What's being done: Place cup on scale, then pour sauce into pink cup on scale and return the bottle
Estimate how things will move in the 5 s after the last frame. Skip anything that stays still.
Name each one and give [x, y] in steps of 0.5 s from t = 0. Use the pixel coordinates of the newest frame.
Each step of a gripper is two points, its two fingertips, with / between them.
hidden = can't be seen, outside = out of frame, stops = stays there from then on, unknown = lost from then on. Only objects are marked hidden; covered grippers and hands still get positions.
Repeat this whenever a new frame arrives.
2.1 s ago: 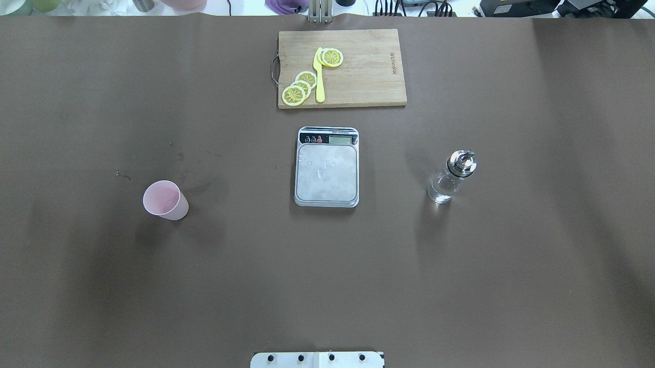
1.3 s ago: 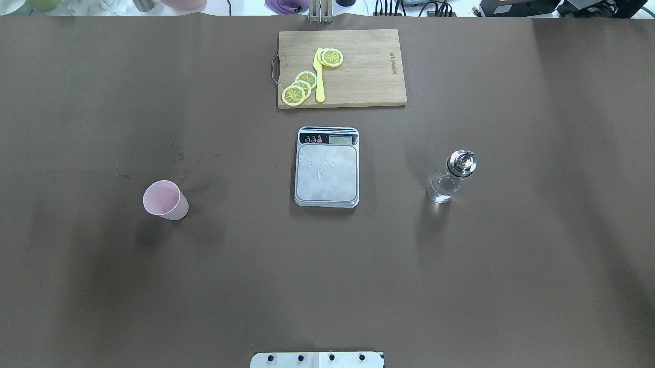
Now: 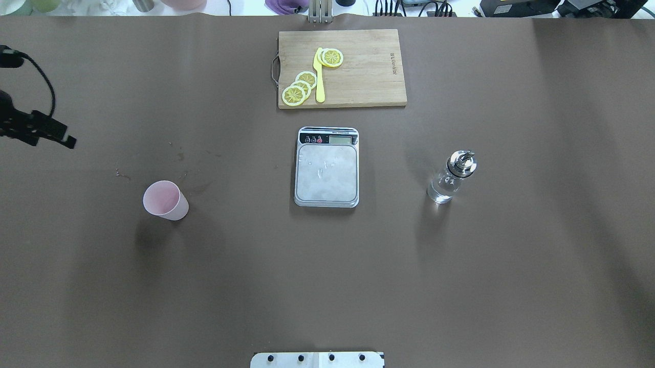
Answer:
pink cup: [166, 200] [166, 200] [166, 200] [166, 201] [171, 205] [214, 185] [275, 165] [316, 155] [330, 167] stops
robot's left gripper: [36, 141]/[71, 144] [111, 161]/[148, 161] [128, 190]/[164, 193] [132, 200]/[161, 203] [153, 204]/[157, 205] [198, 184]/[199, 184] [278, 161]/[279, 161] [305, 155]/[306, 155] [311, 166]/[313, 166] [303, 158]/[322, 158] [263, 140]/[303, 137]
robot's right gripper: outside outside outside outside outside outside outside outside outside [645, 164]/outside [594, 169]/[616, 148]

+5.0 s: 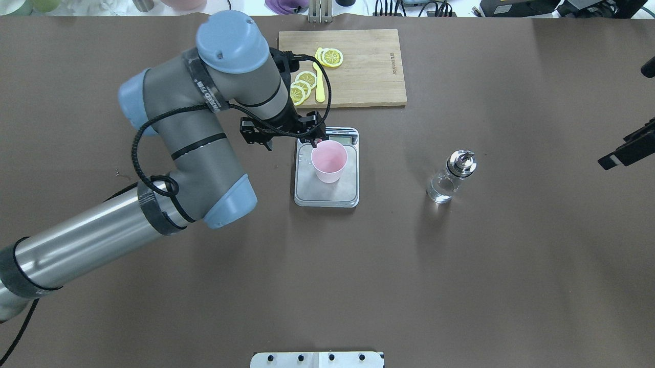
robot's left gripper: [264, 141]/[304, 138] [240, 130]/[281, 125] [213, 118]/[254, 113] [203, 112]/[244, 106] [199, 107]/[239, 101] [196, 105]/[236, 98] stops
robot's right gripper: [595, 168]/[617, 147] [578, 174]/[594, 153] [560, 171]/[571, 148] [535, 164]/[540, 134] [514, 147]/[521, 114] [516, 149]/[521, 115] [518, 152]/[522, 119] [516, 161]/[519, 127] [506, 176]/[507, 142] [489, 191]/[490, 158] [469, 190]/[474, 157]

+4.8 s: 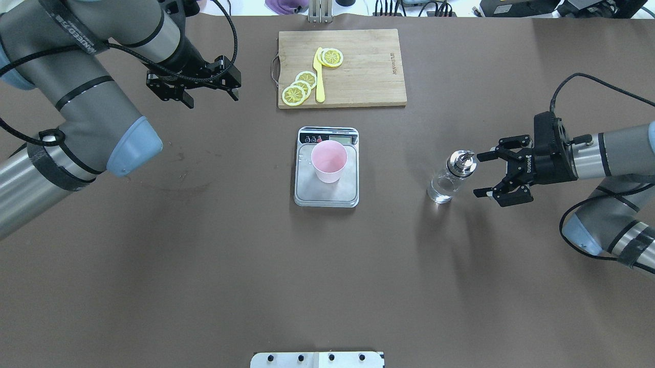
clear glass bottle with metal spout: [451, 177] [451, 177] [451, 177] [451, 177] [450, 179] [448, 180] [448, 180] [448, 179] [448, 177] [438, 166] [429, 154]
robot's right gripper: [475, 192]/[478, 159] [468, 195]/[473, 163] [463, 192]/[471, 162] [456, 195]/[468, 165] [445, 198]/[458, 168] [439, 200]/[453, 172] [437, 194]/[451, 167] [436, 190]/[450, 165] [435, 185]/[447, 165] [431, 174]/[444, 155] [409, 159]/[423, 140]

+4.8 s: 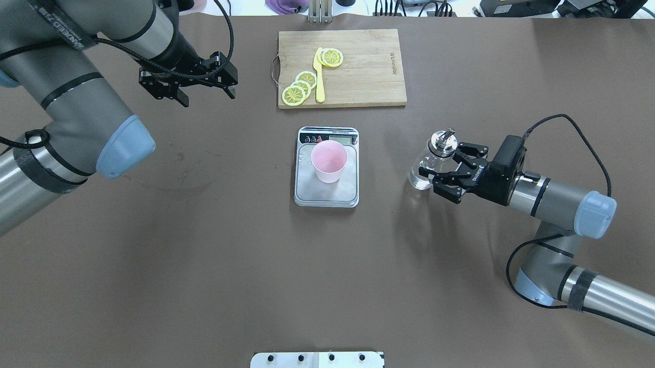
clear glass bottle with metal spout: [432, 160] [425, 143] [431, 141] [419, 156] [406, 170] [400, 173] [395, 171] [395, 164] [398, 161] [401, 159] [404, 158]
robot's left gripper: [187, 101]/[229, 94] [176, 98]/[218, 92] [156, 94]/[198, 90] [135, 95]/[176, 93] [118, 97]/[160, 97] stops
robot's right gripper: [412, 163]/[426, 144] [410, 150]/[427, 132] [415, 151]/[435, 133] [409, 171]/[429, 150] [394, 190]/[414, 168] [386, 189]/[405, 166] [388, 184]/[407, 160] [388, 177]/[406, 154] [393, 174]/[409, 149] [396, 172]/[409, 145] [400, 171]/[410, 143]

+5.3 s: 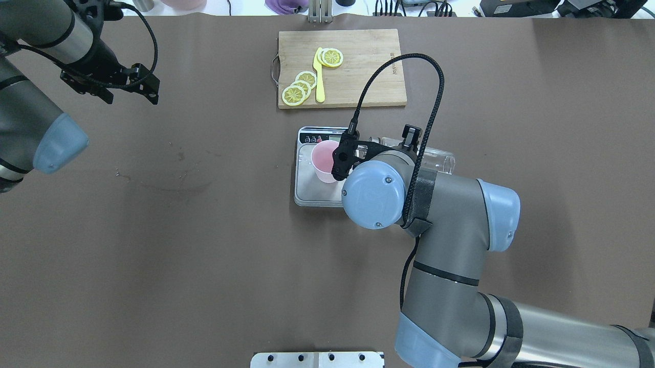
clear glass bottle with metal spout: [405, 157] [408, 154] [402, 148] [401, 144] [401, 143] [400, 142] [399, 143] [396, 146] [394, 148] [396, 146] [414, 146]
robot's right gripper: [403, 171]/[412, 143] [406, 171]/[415, 142] [402, 165]/[408, 135] [403, 160]/[406, 130] [405, 159]/[407, 129] [405, 158]/[407, 128] [395, 160]/[404, 131] [393, 164]/[409, 138] [389, 164]/[411, 142] [396, 163]/[421, 147] [411, 163]/[433, 148]

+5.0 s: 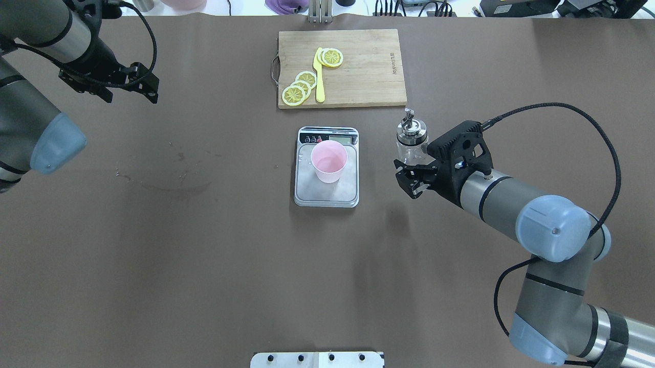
clear glass bottle with metal spout: [412, 146] [459, 146] [485, 146] [497, 152] [512, 159] [517, 163] stops
robot's right gripper: [410, 163]/[432, 148] [450, 153]/[469, 137] [473, 152]/[492, 138] [486, 159]/[504, 145] [497, 164]/[515, 149] [502, 168]/[520, 153] [502, 169]/[522, 151] [515, 177]/[539, 155] [578, 196]/[601, 171] [624, 154]/[649, 138] [654, 113]/outside

